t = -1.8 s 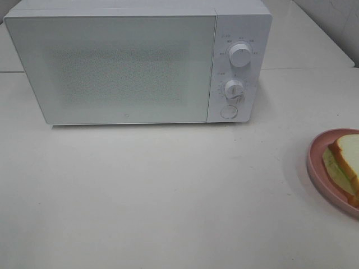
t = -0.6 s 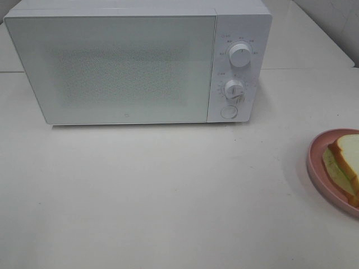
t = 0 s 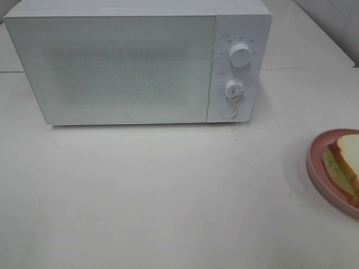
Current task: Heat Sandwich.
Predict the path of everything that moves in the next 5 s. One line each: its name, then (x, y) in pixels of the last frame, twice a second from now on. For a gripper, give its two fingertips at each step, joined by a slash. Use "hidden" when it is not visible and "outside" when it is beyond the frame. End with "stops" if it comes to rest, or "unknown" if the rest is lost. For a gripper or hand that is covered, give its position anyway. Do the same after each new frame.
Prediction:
black robot gripper: outside outside outside outside (301, 75)/(307, 74) (281, 87)/(288, 86) (259, 107)/(265, 107) (253, 114)/(260, 114) (262, 105)/(270, 102) (269, 104)/(276, 99) (271, 117)/(274, 113)

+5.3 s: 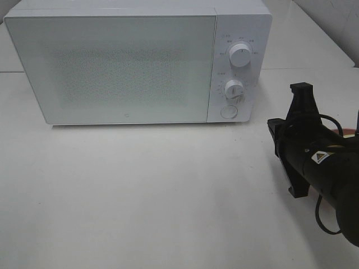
white microwave door: (114, 69) (114, 69) (114, 69) (114, 69) (114, 69) (114, 69) (114, 69) (114, 69) (95, 92) (74, 117) (56, 137)
black robot gripper: (270, 125)/(271, 120) (251, 124)/(252, 119) (240, 117)/(242, 112) (231, 116)/(232, 112) (229, 116)/(230, 112) (229, 115)/(230, 111) (228, 114)/(229, 110) stops

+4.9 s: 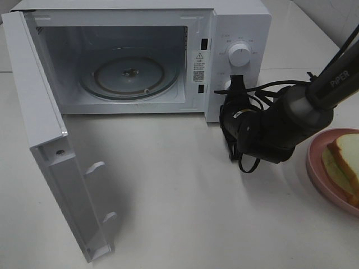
black robot gripper: (227, 113)/(228, 109) (227, 112)/(228, 107) (225, 108)/(226, 103) (231, 119)/(233, 115) (221, 142)/(225, 136) (235, 179)/(240, 174) (270, 196)/(282, 189) (286, 190)/(314, 178) (297, 180)/(342, 163) (290, 193)/(338, 175) (291, 202)/(337, 183)

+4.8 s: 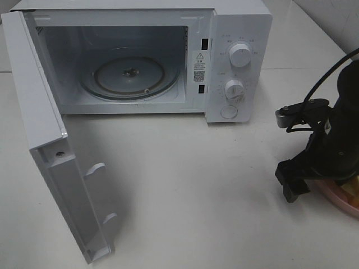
pink plate with sandwich: (356, 173) (356, 173) (356, 176) (355, 180) (357, 180) (357, 177) (357, 169) (357, 161) (347, 159) (320, 165) (275, 162)
black robot gripper: (291, 201)/(338, 182) (291, 205)/(335, 185) (300, 204)/(328, 188) (312, 198)/(321, 190) (317, 199)/(325, 191) (321, 200)/(328, 192) (324, 196)/(331, 187) (327, 191)/(334, 182) (321, 195)/(328, 185) (301, 213)/(308, 201) (276, 213)/(280, 200)

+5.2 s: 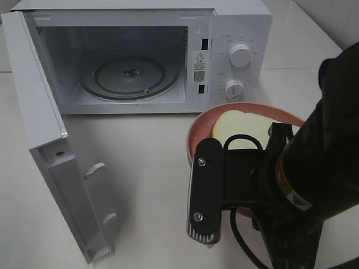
pink plate with sandwich: (256, 160) (239, 155) (215, 150) (205, 142) (198, 141) (194, 141) (178, 136) (158, 126) (144, 116) (131, 106) (123, 94)
black robot gripper: (266, 212)/(269, 200) (256, 207)/(258, 194) (245, 197)/(246, 184) (245, 182)/(247, 170) (247, 175)/(249, 164) (244, 174)/(246, 163) (223, 168)/(225, 157) (195, 156)/(197, 146) (177, 143)/(179, 134) (160, 131)/(161, 123) (146, 118)/(148, 111)

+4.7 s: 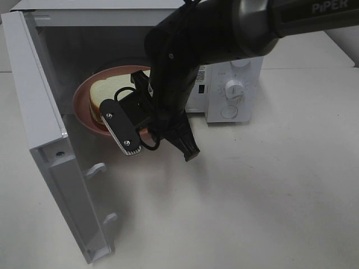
pink plate with sandwich: (125, 101) (122, 89) (121, 78) (124, 67) (126, 62) (127, 63) (126, 70) (127, 74) stops
black robot gripper: (151, 125)/(153, 117) (143, 114)/(144, 106) (138, 104)/(139, 96) (139, 94)/(140, 87) (140, 88)/(142, 81) (141, 89)/(143, 82) (140, 95)/(142, 84) (138, 101)/(142, 79) (136, 102)/(141, 76) (140, 104)/(144, 77) (151, 110)/(156, 82)

